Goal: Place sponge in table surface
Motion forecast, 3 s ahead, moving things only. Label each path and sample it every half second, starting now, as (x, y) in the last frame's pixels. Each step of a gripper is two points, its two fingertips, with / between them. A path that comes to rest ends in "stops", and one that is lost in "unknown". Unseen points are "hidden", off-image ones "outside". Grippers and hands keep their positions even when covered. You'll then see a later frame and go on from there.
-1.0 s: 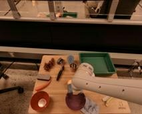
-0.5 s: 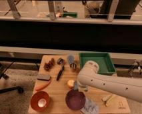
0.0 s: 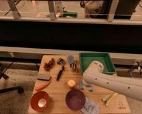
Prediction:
yellow sponge: (86, 88) (90, 88) (92, 90) (94, 91) (96, 92) (97, 94) (96, 94)
robot's right gripper: (85, 86)/(85, 81) (88, 86)/(89, 82) (92, 88)/(92, 83) (93, 89)/(94, 84) (96, 90)/(97, 86) (97, 92)/(98, 88) (95, 97)/(97, 84)

